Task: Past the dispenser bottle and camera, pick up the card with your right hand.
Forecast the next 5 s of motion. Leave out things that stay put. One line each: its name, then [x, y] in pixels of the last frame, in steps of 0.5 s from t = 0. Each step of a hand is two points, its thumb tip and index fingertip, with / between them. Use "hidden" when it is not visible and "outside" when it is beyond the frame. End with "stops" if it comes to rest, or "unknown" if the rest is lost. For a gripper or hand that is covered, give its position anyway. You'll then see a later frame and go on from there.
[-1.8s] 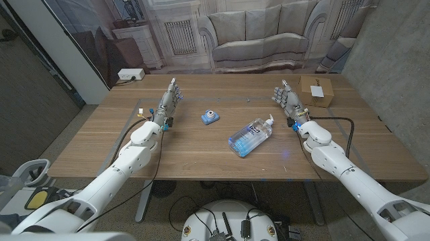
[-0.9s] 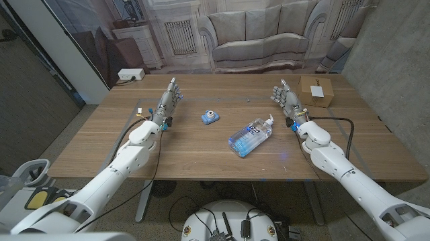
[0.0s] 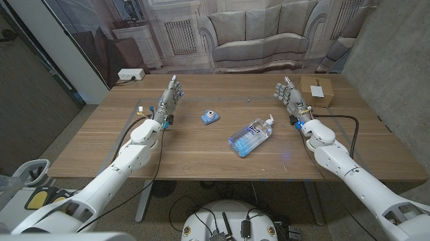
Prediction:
left robot hand: [175, 76]/[179, 84] [177, 75]/[181, 83] [178, 75]/[181, 83] [178, 76]/[181, 84] [181, 76]/[183, 84] [184, 76]/[185, 84] stops
right robot hand: [286, 78]/[277, 84] [288, 77]/[279, 84] [290, 77]/[281, 84] [292, 77]/[284, 83] [295, 78]/[287, 83] [298, 78]/[290, 84] [304, 79]/[295, 84] [309, 79]/[301, 83] [314, 79]/[307, 83] [318, 78]/[312, 82] [320, 79]/[316, 82]

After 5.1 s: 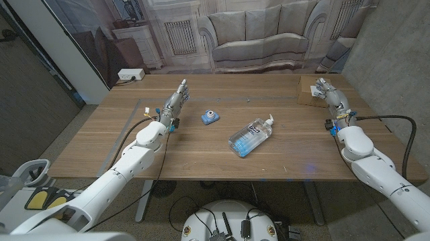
right robot hand: [320, 79]/[316, 82] [320, 80]/[318, 81] [318, 81]/[318, 80] [317, 82]/[321, 79] [315, 83]/[321, 78] [313, 85]/[322, 78] [312, 87]/[322, 78] [312, 89]/[322, 78] [312, 91]/[320, 79] [312, 93]/[319, 80] [312, 95]/[318, 82]

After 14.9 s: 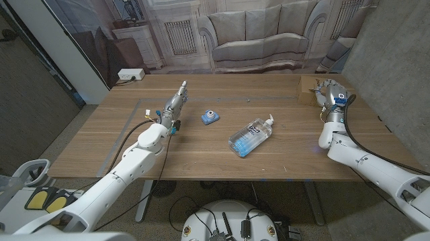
white card: [316, 90] [316, 89] [317, 87] [317, 85] [318, 82] [318, 80] [317, 78] [317, 75] [317, 72] [318, 71] [319, 69]
left robot hand: [185, 82]/[187, 90] [183, 82]/[185, 90] [181, 82]/[183, 89] [180, 81]/[183, 89] [179, 81]/[182, 88] [178, 80]/[181, 87] [177, 79]/[180, 86] stops
right robot hand: [317, 92]/[316, 89] [318, 91]/[317, 88] [318, 89]/[318, 86] [318, 87]/[318, 84] [318, 84]/[319, 82] [319, 82]/[319, 79] [319, 80]/[320, 77] [320, 77]/[321, 74] [321, 75]/[321, 71] [322, 73]/[322, 69] [323, 70]/[324, 67]

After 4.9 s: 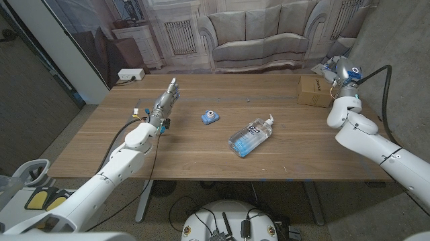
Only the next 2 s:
white card: [318, 69] [319, 67] [320, 65] [322, 60] [324, 54]
right robot hand: [322, 71]/[324, 68] [323, 68]/[325, 65] [324, 65]/[326, 62] [326, 60]/[328, 56] [328, 54]/[331, 51]

